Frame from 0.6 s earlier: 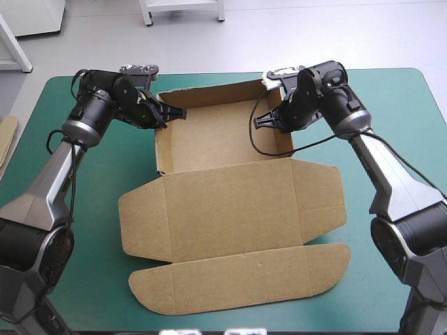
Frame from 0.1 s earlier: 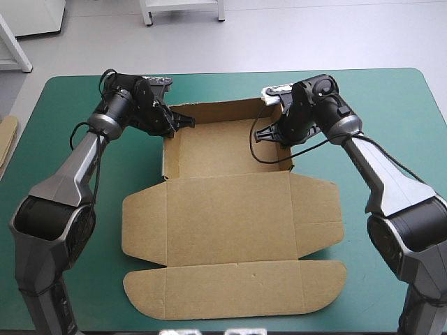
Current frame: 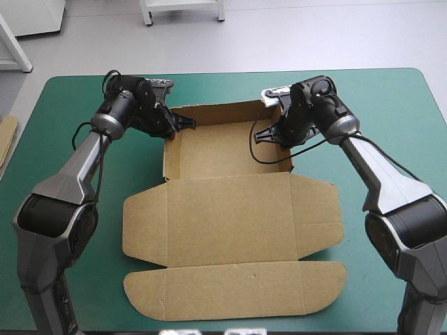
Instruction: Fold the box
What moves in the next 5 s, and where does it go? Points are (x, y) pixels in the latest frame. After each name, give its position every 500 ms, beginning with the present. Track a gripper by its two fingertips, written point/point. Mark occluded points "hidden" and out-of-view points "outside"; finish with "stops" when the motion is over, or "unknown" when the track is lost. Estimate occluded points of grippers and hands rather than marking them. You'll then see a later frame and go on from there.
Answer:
left gripper: (168, 140)/(173, 139) (170, 140)/(176, 139) (171, 138)/(180, 138) (170, 121)/(191, 119) (178, 105)/(194, 108) (172, 118)/(189, 134) (148, 154)/(171, 168) (123, 191)/(154, 202) (114, 198)/(146, 208) (118, 207)/(144, 215) (121, 212)/(142, 219)
right gripper: (282, 149)/(288, 148) (281, 152)/(288, 150) (279, 151)/(290, 148) (273, 135)/(297, 130) (277, 121)/(296, 121) (278, 120)/(295, 126) (278, 129)/(296, 129) (278, 139)/(296, 133) (265, 139)/(295, 134) (264, 145)/(292, 139) (267, 149)/(287, 144)

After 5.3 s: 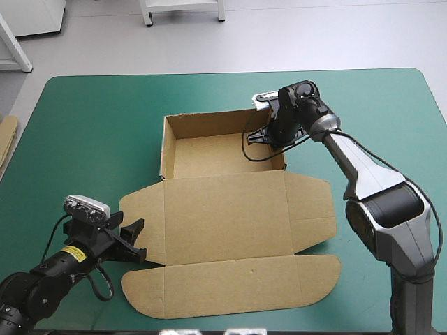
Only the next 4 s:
open brown cardboard box: (228, 212) (263, 211) (313, 190) (354, 183) (376, 183) (385, 185) (393, 186) stops
right gripper: (275, 149)/(281, 148) (301, 146)/(308, 144) (364, 141)/(371, 141) (417, 146)/(425, 147) outside outside outside outside outside

